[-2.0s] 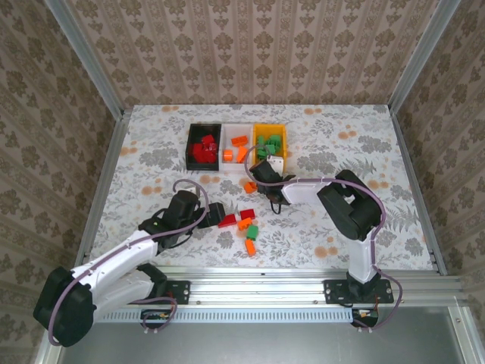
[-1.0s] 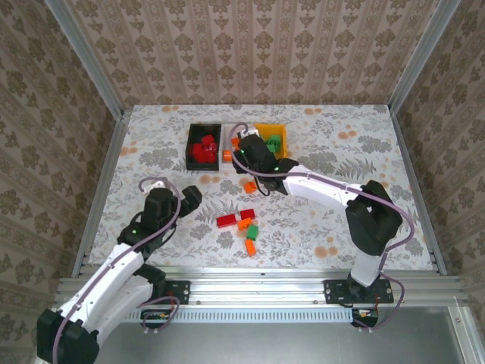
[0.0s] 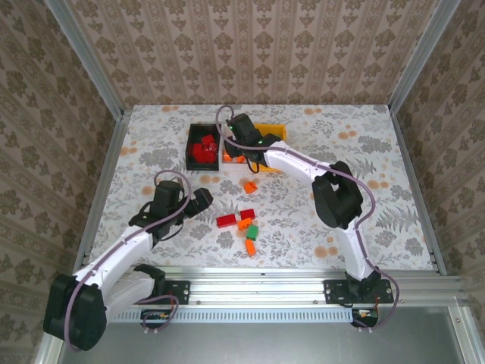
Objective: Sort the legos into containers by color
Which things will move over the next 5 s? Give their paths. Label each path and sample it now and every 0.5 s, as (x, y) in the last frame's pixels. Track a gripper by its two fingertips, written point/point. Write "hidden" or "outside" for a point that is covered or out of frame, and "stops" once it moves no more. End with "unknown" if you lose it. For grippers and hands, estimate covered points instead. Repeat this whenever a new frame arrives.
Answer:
square orange brick: (250, 187) (250, 187) (250, 187) (250, 187) hidden hidden hidden hidden (239, 152) stops
robot's left gripper: (188, 209)/(208, 197) (189, 209)/(208, 197) (193, 206)/(212, 194) (205, 208)/(225, 199) (201, 208)/(221, 199) (197, 209)/(217, 199) (195, 209)/(215, 200) (194, 213)/(214, 204) (197, 214)/(218, 206) (195, 212)/(216, 204) (192, 214)/(213, 206)
robot's right gripper: (231, 144)/(236, 143) (233, 143)/(244, 140) (243, 157)/(255, 153) (247, 180)/(262, 174) (242, 191)/(257, 184) (245, 187)/(253, 183) (239, 169)/(248, 165) (233, 144)/(241, 141) (230, 145)/(243, 139) (239, 215)/(255, 206) (238, 227)/(255, 219)

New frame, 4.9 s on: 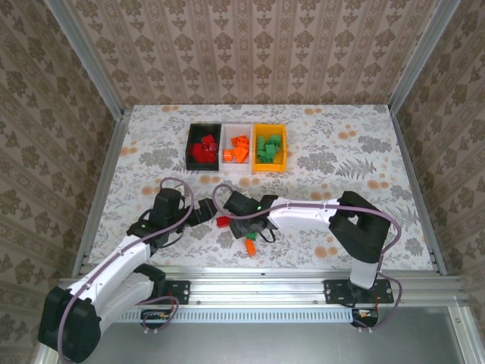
long red brick: (226, 221) (226, 221) (226, 221) (226, 221) (226, 221) hidden hidden hidden hidden (202, 151) hidden
robot's left gripper: (193, 214)/(213, 206) (192, 214)/(212, 205) (188, 214)/(208, 205) (186, 215)/(206, 205) (191, 216)/(211, 206) (207, 214)/(228, 217) (210, 217)/(228, 227) (219, 212)/(228, 216) (213, 199)/(221, 201) (193, 142)/(200, 142) (197, 143)/(220, 142)
robot's right gripper: (238, 228)/(256, 219) (241, 226)/(252, 221) (239, 201)/(250, 196) (231, 145)/(243, 141) (236, 158)/(252, 150) (269, 199)/(287, 191) (274, 186)/(293, 180) (272, 185)/(291, 180) (270, 185)/(287, 180) (256, 206)/(272, 200) (251, 225)/(269, 220)

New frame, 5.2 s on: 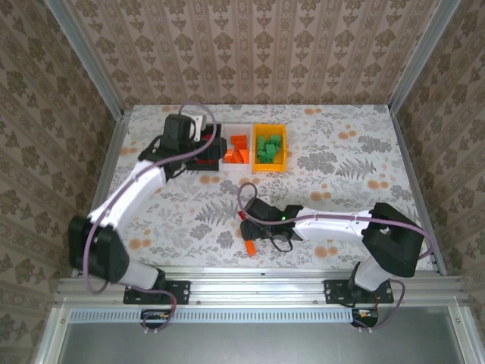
short red brick: (246, 213) hidden hidden (246, 213) (246, 213) hidden hidden hidden hidden hidden (208, 143)
robot's left gripper: (197, 144)/(222, 145) (190, 189)/(215, 189) (193, 191)/(217, 192) (204, 206)/(228, 208) (228, 205)/(247, 214) (239, 209)/(253, 221) (246, 209)/(253, 216) (213, 143)/(222, 145) (199, 139)/(209, 139) (187, 128)/(211, 130) (167, 168)/(194, 166)
robot's right gripper: (247, 229)/(266, 226) (248, 231)/(261, 230) (254, 218)/(262, 218) (265, 141)/(273, 141) (266, 141)/(281, 140) (281, 162)/(297, 162) (287, 170)/(304, 169) (267, 202)/(283, 198) (240, 240)/(258, 230) (241, 245)/(253, 239) (244, 233)/(249, 231)

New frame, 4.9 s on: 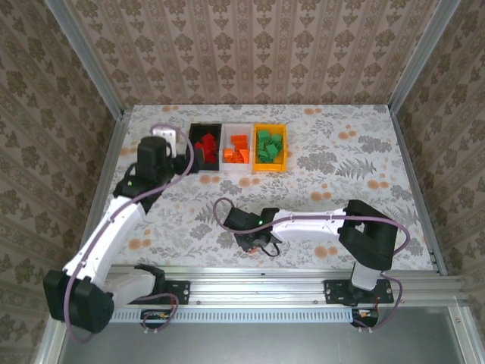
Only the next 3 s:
narrow orange brick: (250, 247) hidden hidden hidden (241, 147) stops
robot's left gripper: (171, 151)/(198, 151) (149, 197)/(175, 189) (152, 205)/(176, 196) (131, 195)/(156, 179) (131, 191)/(158, 184) (140, 173)/(167, 170) (142, 173)/(169, 170)
robot's right gripper: (246, 240)/(251, 237) (238, 147)/(243, 146) (233, 142)/(246, 138) (237, 168)/(263, 149) (322, 178)/(351, 174) (323, 170)/(349, 169) (323, 167)/(349, 166)

